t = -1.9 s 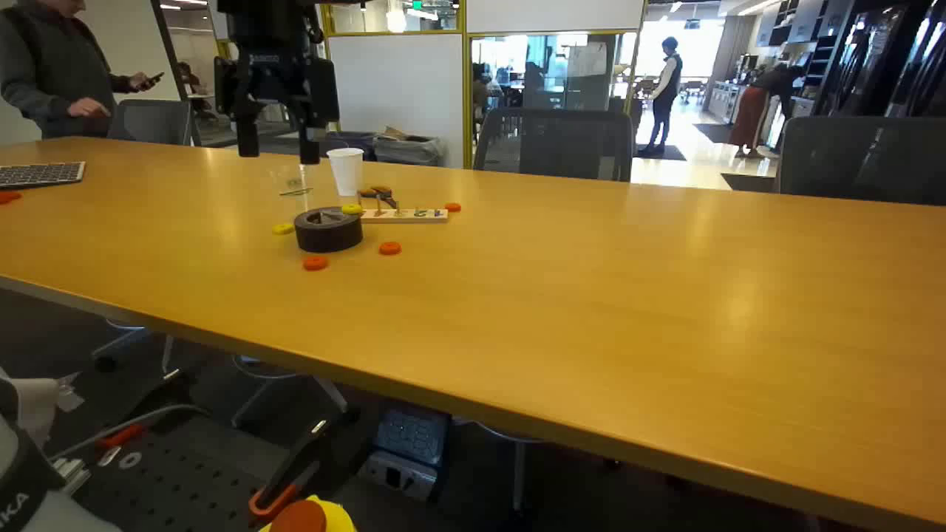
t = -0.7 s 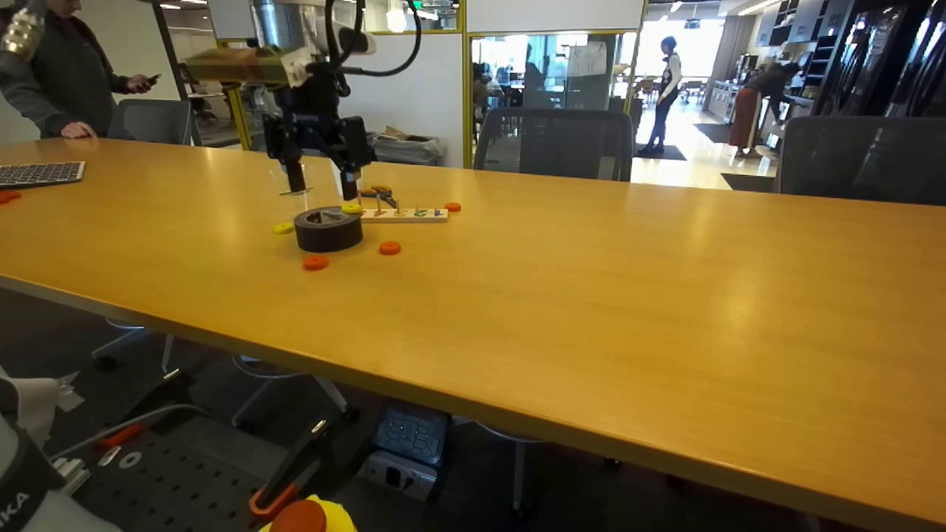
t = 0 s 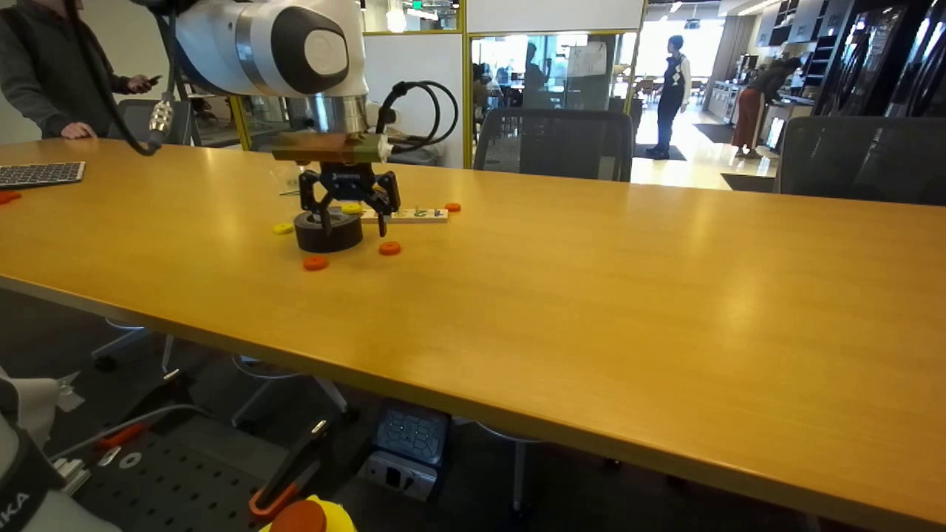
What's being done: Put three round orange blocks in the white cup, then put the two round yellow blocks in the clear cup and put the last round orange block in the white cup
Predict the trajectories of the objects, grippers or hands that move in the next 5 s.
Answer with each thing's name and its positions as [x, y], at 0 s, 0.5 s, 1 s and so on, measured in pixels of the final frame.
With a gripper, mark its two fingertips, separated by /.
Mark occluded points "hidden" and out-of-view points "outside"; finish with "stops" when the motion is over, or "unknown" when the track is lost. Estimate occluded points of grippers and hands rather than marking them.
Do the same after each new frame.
round orange block: [390, 248] [390, 248] [390, 248] [390, 248] [395, 247] [388, 224] [378, 201] [352, 177] [338, 160] [335, 151] [336, 147]
gripper: [381, 235]/[330, 235] [400, 240]/[350, 242] [416, 246]/[369, 249] [414, 245]/[367, 248] [407, 249]/[382, 252] [405, 248]/[384, 250] [389, 200]/[369, 203] [357, 170]/[338, 173] [346, 164]/[328, 165] [342, 148]/[325, 150] [346, 150]/[330, 152]

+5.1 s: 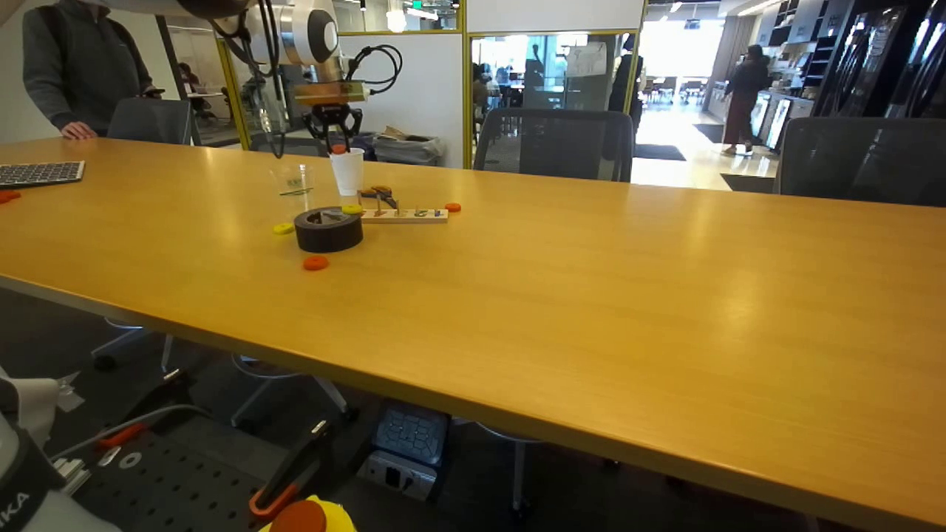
gripper: [349, 151]/[332, 153] [354, 148]/[338, 149] [363, 144]/[333, 148] [381, 127]/[347, 133] [426, 119]/[392, 128] [475, 162]/[439, 168] [476, 190]/[440, 189] [466, 204]/[430, 201] stops

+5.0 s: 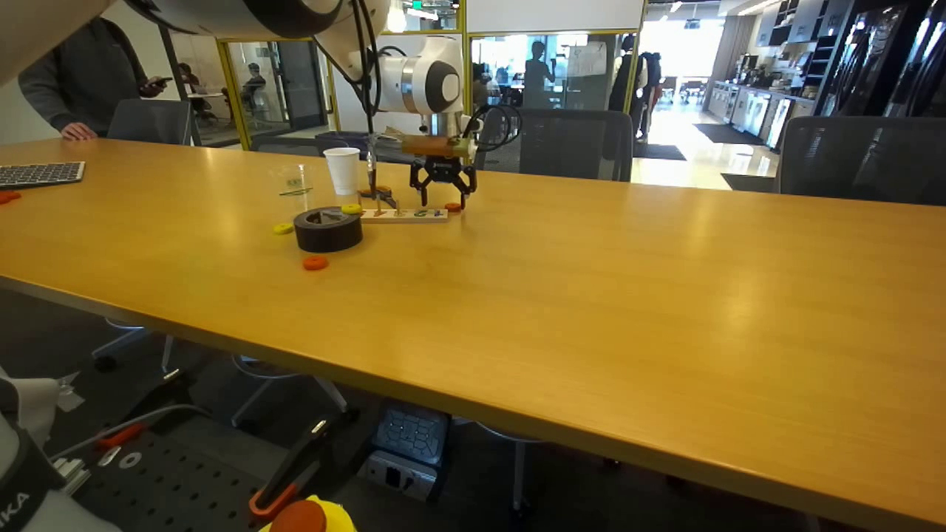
round orange block: [452, 207] [452, 207] [449, 206] [441, 204] [421, 192] [393, 172] [365, 155] [346, 143] hidden hidden hidden
gripper: [462, 209]/[427, 207] [462, 207]/[428, 205] [457, 210]/[441, 209] [453, 209]/[437, 208] [430, 200]/[415, 199] [402, 171]/[387, 171] [374, 148]/[358, 149] [350, 146]/[335, 147] [347, 145]/[326, 147] [357, 140]/[322, 144] [374, 124]/[339, 130]

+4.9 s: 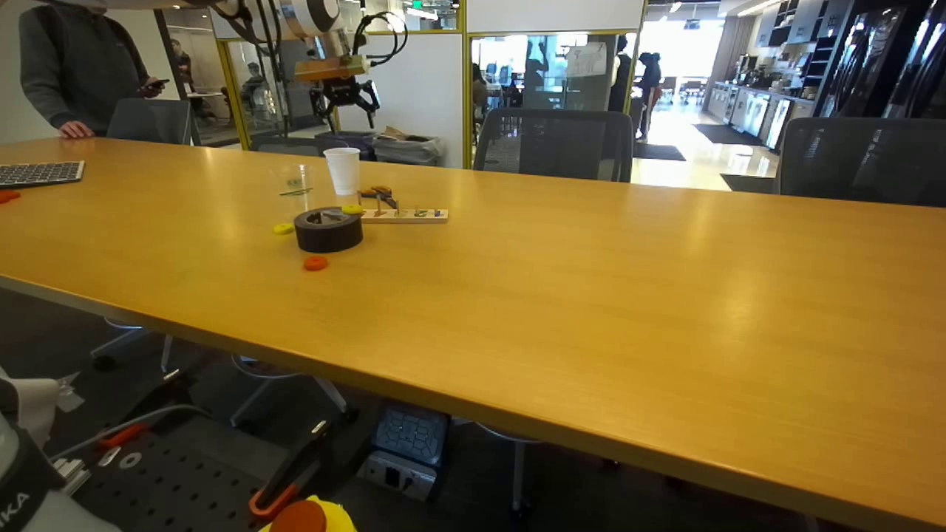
gripper: [372, 127]/[337, 132] [378, 124]/[340, 129] [376, 157]/[341, 162] [356, 191]/[327, 197] [346, 187]/[322, 198] [336, 179]/[313, 192] [334, 187]/[313, 201] [334, 196]/[313, 210] [336, 194]/[316, 207] [336, 189]/[318, 203] [333, 182]/[316, 197]

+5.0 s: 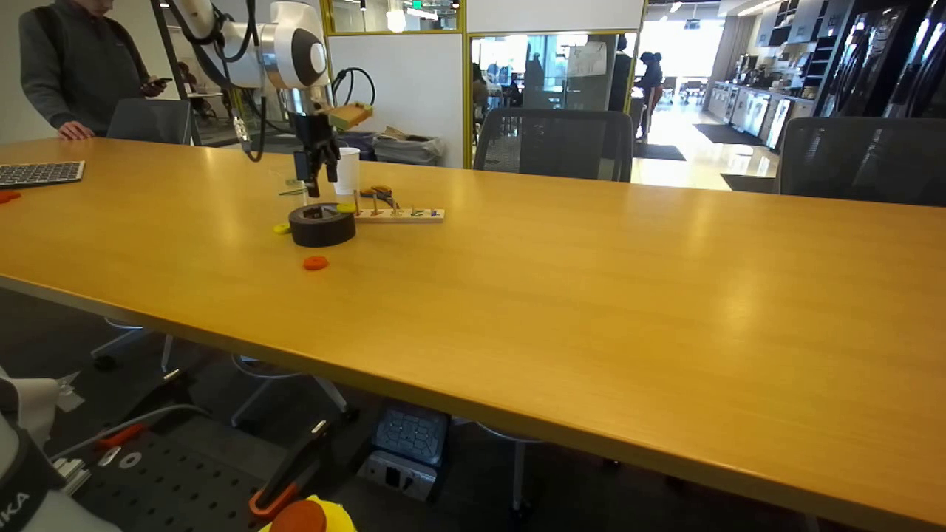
round orange block: hidden hidden hidden hidden hidden hidden hidden hidden hidden [338, 166] [324, 147]
gripper: [333, 182]/[316, 197] [336, 190]/[320, 205] [343, 199]/[326, 212] [348, 201]/[332, 215] [351, 204]/[334, 218] [351, 205]/[334, 218] [346, 211]/[336, 218] [345, 209]/[337, 214] [350, 190]/[342, 196] [348, 158]/[340, 164] [328, 145]/[320, 151]

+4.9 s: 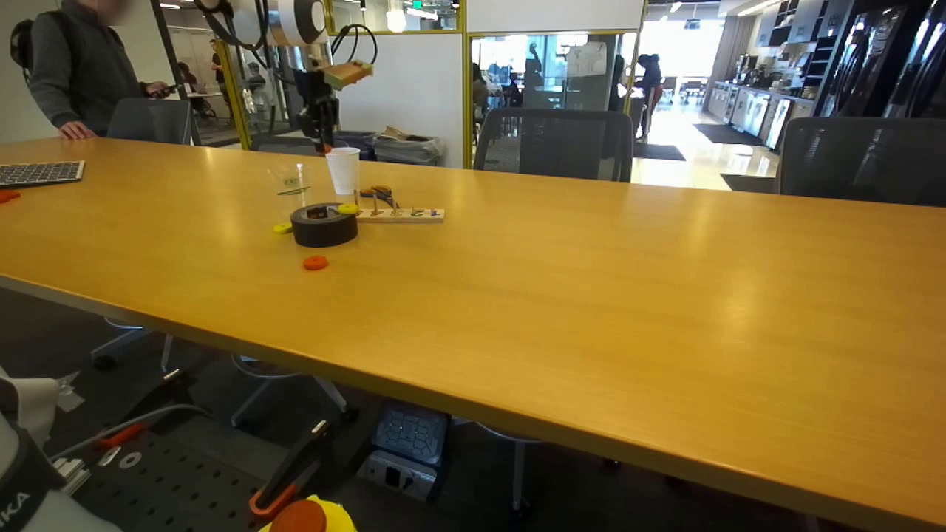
gripper: [330, 146]/[322, 152] [323, 143]/[315, 148] [338, 140]/[330, 146] [349, 145]/[341, 152] [360, 133]/[339, 146] [371, 109]/[338, 119] [391, 102]/[351, 109] [408, 121]/[366, 122] [407, 141]/[363, 139] [391, 160]/[346, 158] [376, 192]/[330, 192]

